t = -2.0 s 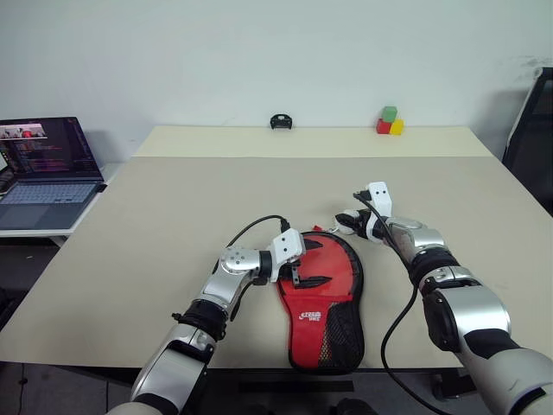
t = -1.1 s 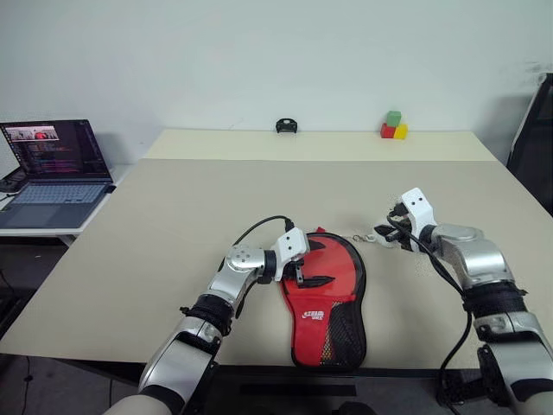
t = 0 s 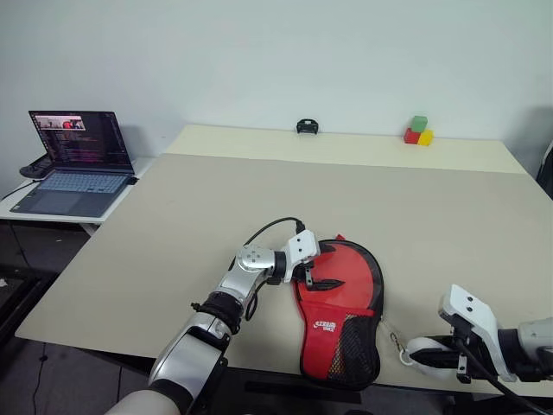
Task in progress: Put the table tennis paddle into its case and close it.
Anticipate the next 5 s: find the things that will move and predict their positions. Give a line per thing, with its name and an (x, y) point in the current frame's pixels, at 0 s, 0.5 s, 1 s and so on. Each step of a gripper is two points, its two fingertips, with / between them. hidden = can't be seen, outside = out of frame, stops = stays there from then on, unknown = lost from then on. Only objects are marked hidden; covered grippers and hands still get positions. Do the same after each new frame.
red and black paddle case: (340, 312) (341, 320) (338, 320) (337, 320) (335, 319) (331, 317) (327, 314) (324, 310) (319, 306) stops
white plush zipper charm: (433, 357) (431, 380) (417, 361) (408, 337) (403, 342) (403, 339) (399, 335) (393, 331) stops
left gripper: (345, 283)/(336, 250) (345, 285)/(336, 251) (341, 284)/(333, 252) (340, 284)/(332, 252) (334, 276)/(325, 244) (323, 264)/(314, 232) (307, 258)/(296, 227) (300, 258)/(289, 228) (302, 260)/(291, 229) (309, 262)/(297, 231) (319, 263)/(309, 232)
right gripper: (410, 355)/(416, 342) (407, 378)/(413, 363) (392, 361)/(405, 338) (391, 329)/(401, 308) (375, 301)/(390, 280) (351, 262)/(368, 248) (341, 254)/(356, 244) (338, 249)/(347, 243) (328, 242)/(338, 238) (324, 236)/(335, 231) (326, 229)/(337, 218)

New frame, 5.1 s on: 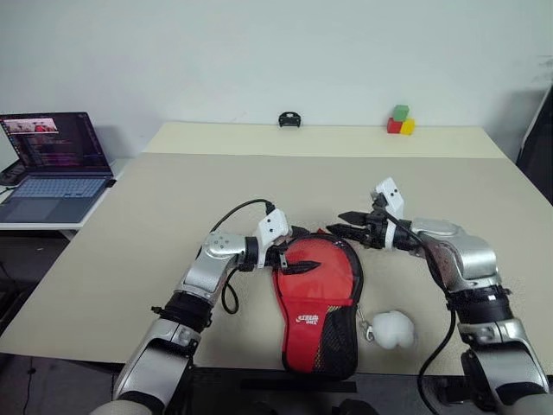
red and black paddle case: (319, 304) (319, 304) (320, 303) (320, 303) (323, 304) (326, 305) (328, 307) (327, 310) stops
white plush zipper charm: (392, 329) (392, 329) (392, 329) (392, 328) (400, 326) (412, 323) (417, 347) (405, 389) (385, 412) (374, 406) (359, 396)
left gripper: (321, 264)/(311, 233) (340, 278)/(334, 245) (343, 281)/(336, 248) (344, 280)/(337, 248) (347, 281)/(340, 249) (352, 284)/(345, 250) (356, 289)/(349, 255) (354, 292)/(348, 258) stops
right gripper: (326, 227)/(338, 215) (378, 284)/(388, 266) (377, 322)/(391, 294) (376, 335)/(390, 306) (383, 335)/(396, 309) (395, 329)/(407, 308) (399, 351)/(412, 332) (391, 393)/(404, 379) (375, 413)/(386, 407) (369, 379)/(380, 363) (377, 295)/(391, 270)

